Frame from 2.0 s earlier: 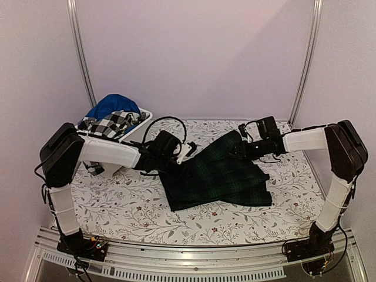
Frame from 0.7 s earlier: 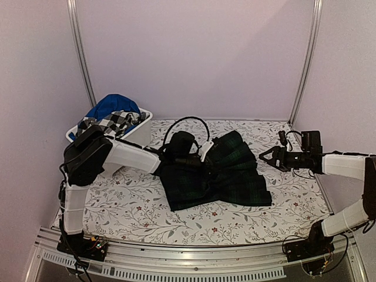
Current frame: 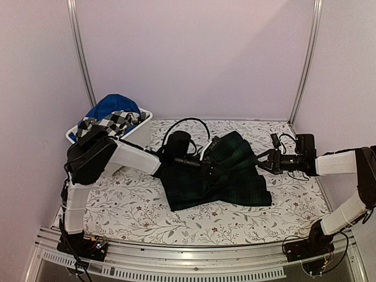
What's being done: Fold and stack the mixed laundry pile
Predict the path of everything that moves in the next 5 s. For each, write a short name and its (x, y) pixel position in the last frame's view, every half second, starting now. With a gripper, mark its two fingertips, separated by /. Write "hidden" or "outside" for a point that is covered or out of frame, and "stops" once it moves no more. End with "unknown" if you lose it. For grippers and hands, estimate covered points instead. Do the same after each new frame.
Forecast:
dark green plaid garment: (216, 175) (216, 175) (216, 175) (216, 175) (211, 173) (211, 175) (211, 175) (211, 175) (207, 182) (211, 191) (209, 195)
robot's left gripper: (227, 172)/(227, 172) (225, 172)/(226, 173) (201, 144)/(211, 151) (179, 164)/(187, 169) (172, 180)/(181, 184) (176, 179)/(192, 195) (194, 203)/(200, 229) (205, 203)/(207, 217) (209, 210)/(209, 210) (204, 220)/(204, 220) (209, 191)/(209, 191)
robot's right gripper: (253, 160)/(258, 165) (253, 163)/(253, 163) (262, 178)/(272, 184) (239, 173)/(246, 174) (234, 170)/(239, 171) (230, 148)/(237, 147) (208, 164)/(213, 162) (207, 178)/(212, 176) (205, 188)/(208, 186) (202, 150)/(210, 146) (198, 181)/(201, 177)

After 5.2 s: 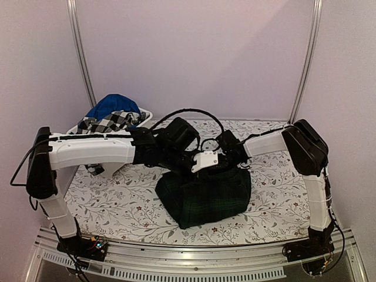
dark green plaid garment: (207, 195) (206, 198) (206, 198) (206, 197) (206, 194) (210, 188) (224, 171) (224, 171) (234, 161) (250, 146) (257, 140)
robot's left gripper: (208, 180)/(208, 181) (199, 178)/(199, 178) (195, 176)/(196, 180) (182, 150)/(190, 159) (185, 187)/(193, 194) (187, 174)/(196, 177) (168, 134)/(189, 139) (147, 121)/(170, 123) (137, 127)/(160, 127) (131, 127)/(153, 126) (128, 127)/(150, 126)
robot's right gripper: (197, 187)/(199, 183) (196, 192)/(199, 188) (220, 162)/(227, 161) (226, 151)/(233, 148) (209, 185)/(215, 181) (214, 176)/(222, 175) (218, 157)/(235, 152) (214, 170)/(233, 169) (214, 165)/(233, 167) (251, 144)/(267, 148) (255, 138)/(271, 142)

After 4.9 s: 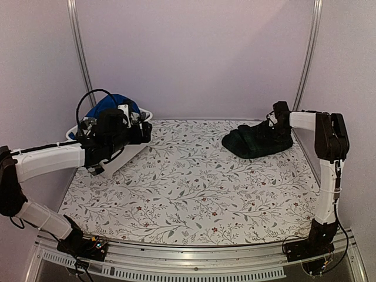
dark green plaid garment: (257, 140) (257, 140) (256, 139) (260, 130) stops
black and white checkered shirt: (105, 135) (105, 135) (105, 135) (105, 135) (105, 135) (105, 128) (106, 117) (150, 87) (194, 56) (202, 187) (202, 196)
robot's left gripper: (129, 128)/(151, 126) (122, 120)/(144, 119) (117, 120)/(139, 119) (112, 115)/(134, 112) (88, 112)/(108, 105) (98, 129)/(110, 125) (97, 96)/(98, 96) (96, 32)/(97, 32) (172, 6)/(173, 6) (159, 124)/(168, 121) (178, 151)/(191, 159)
robot's right gripper: (255, 137)/(271, 141) (257, 149)/(275, 152) (251, 155)/(262, 157) (248, 141)/(259, 145) (247, 139)/(260, 143) (244, 132)/(257, 135) (243, 134)/(255, 138) (243, 131)/(256, 135) (243, 131)/(256, 134) (247, 133)/(259, 136) (236, 155)/(247, 157)

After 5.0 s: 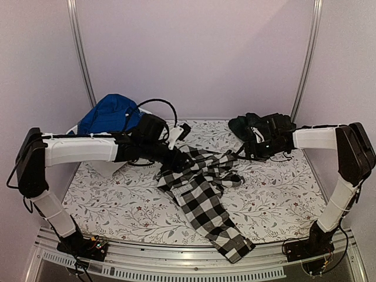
black and white checkered shirt: (202, 196) (202, 194) (204, 183) (211, 156) (201, 135) (201, 144) (224, 176) (221, 200) stops
robot's left gripper: (181, 155)/(193, 164) (201, 197)/(208, 213) (190, 179)/(190, 179) (150, 125)/(150, 125) (143, 92)/(143, 92) (205, 55)/(205, 55) (260, 99)/(268, 115) (172, 110)/(187, 112) (188, 138)/(203, 142) (174, 160)/(176, 161) (154, 154)/(168, 159)
robot's right gripper: (235, 156)/(246, 158) (226, 170)/(236, 170) (235, 169)/(235, 169) (262, 134)/(262, 134) (266, 95)/(266, 95) (218, 100)/(218, 100) (254, 107)/(265, 112) (252, 148)/(265, 151) (244, 182)/(259, 185) (240, 173)/(255, 175) (245, 151)/(261, 152)

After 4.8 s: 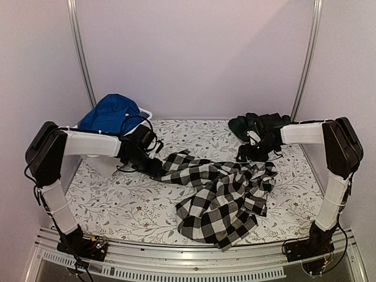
black and white checkered shirt: (222, 197) (221, 197) (222, 192) (227, 173) (228, 132) (241, 106) (234, 126) (216, 166) (210, 180) (210, 180) (214, 173)
robot's left gripper: (151, 171)/(162, 174) (165, 144)/(182, 149) (174, 155)/(175, 156) (170, 140)/(170, 140) (169, 94)/(169, 94) (181, 58)/(181, 58) (159, 41)/(159, 41) (142, 87)/(164, 89) (153, 123)/(173, 129) (159, 153)/(172, 156) (164, 142)/(171, 143)
robot's right gripper: (237, 160)/(252, 160) (260, 166)/(278, 171) (265, 167)/(266, 167) (276, 127)/(277, 128) (289, 81)/(289, 81) (333, 24)/(334, 24) (323, 21)/(324, 21) (249, 67)/(266, 67) (252, 117)/(268, 117) (244, 165)/(257, 167) (245, 153)/(258, 157)

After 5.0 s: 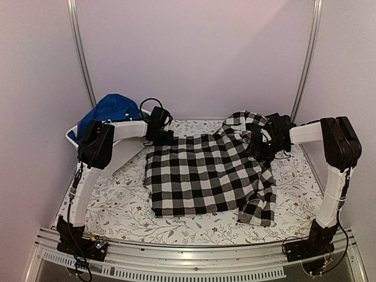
black and white checkered shirt: (214, 172) (214, 169) (214, 169) (214, 169) (214, 169) (205, 159) (202, 158) (200, 157) (201, 157) (202, 157) (207, 156)
robot's left gripper: (164, 140)/(171, 141) (160, 135)/(175, 141) (218, 177)/(223, 198) (257, 207)/(255, 221) (254, 218)/(254, 218) (223, 143)/(223, 143) (201, 144)/(205, 145) (193, 135)/(203, 138) (182, 136)/(193, 139) (166, 144)/(179, 149) (164, 169)/(177, 183)
robot's right gripper: (246, 153)/(259, 157) (260, 147)/(273, 152) (259, 171)/(271, 176) (259, 159)/(270, 165) (261, 157)/(271, 163) (264, 153)/(274, 158) (253, 162)/(262, 166) (239, 164)/(250, 164) (245, 168)/(249, 167) (247, 155)/(248, 155) (278, 105)/(279, 104)

